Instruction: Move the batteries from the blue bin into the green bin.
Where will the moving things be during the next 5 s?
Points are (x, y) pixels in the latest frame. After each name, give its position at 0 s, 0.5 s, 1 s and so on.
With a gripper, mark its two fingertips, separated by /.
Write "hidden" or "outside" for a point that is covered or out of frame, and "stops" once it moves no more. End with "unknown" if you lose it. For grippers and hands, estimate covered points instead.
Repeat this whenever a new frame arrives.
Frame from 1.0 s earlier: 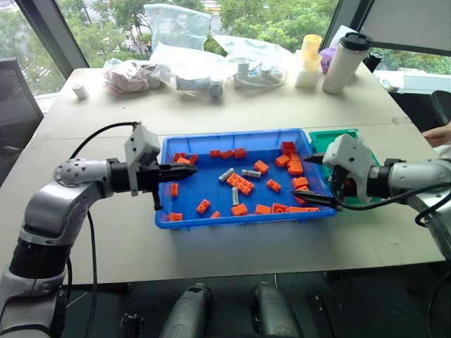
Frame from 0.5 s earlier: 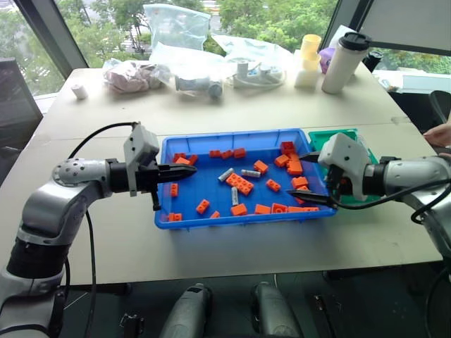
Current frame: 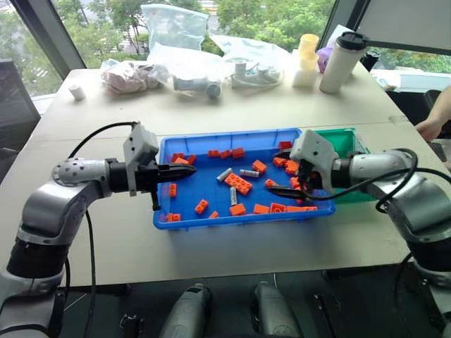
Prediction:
gray battery: (224, 175) (221, 175) (221, 175) (221, 175) hidden (356, 131) hidden hidden hidden hidden hidden
left gripper: (197, 168)/(196, 170) (194, 166)/(193, 169) (191, 166)/(191, 169) (191, 166)/(190, 169) (193, 165)/(192, 168) (206, 165)/(205, 168) stops
right gripper: (266, 188)/(273, 156) (221, 181)/(230, 155) (211, 184)/(217, 158) (211, 182)/(224, 168) (223, 163)/(228, 153) (339, 143)/(347, 130) (301, 174)/(311, 155) (255, 194)/(267, 171) (220, 215)/(233, 191) (217, 210)/(230, 189) (223, 204)/(237, 182)

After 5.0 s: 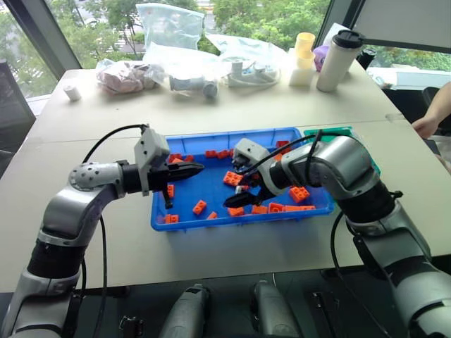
gray battery: (237, 194) (236, 194) (235, 195) hidden (240, 170) (318, 134) (339, 165) hidden hidden hidden (345, 167)
gray battery: hidden hidden (245, 175) hidden hidden (247, 175) (247, 175) (250, 175) (247, 175) (242, 180) (294, 121)
large orange eight-stud brick: (237, 180) (235, 180) (234, 180) (235, 180) (238, 181) (235, 180) (236, 180) (239, 181) (236, 180) (225, 195) (222, 201)
left gripper: (204, 165)/(203, 168) (205, 165)/(204, 168) (204, 167)/(203, 170) (202, 169)/(202, 172) (202, 168)/(201, 171) (208, 163)/(208, 166) (213, 160)/(212, 163) (211, 163)/(211, 166) (211, 164)/(210, 167) stops
right gripper: (223, 204)/(237, 182) (233, 200)/(228, 166) (252, 196)/(224, 180) (241, 195)/(227, 186) (245, 170)/(238, 167) (320, 135)/(322, 127) (327, 158)/(341, 142) (254, 189)/(264, 160) (254, 195)/(252, 169) (247, 182)/(248, 177) (298, 127)/(302, 121)

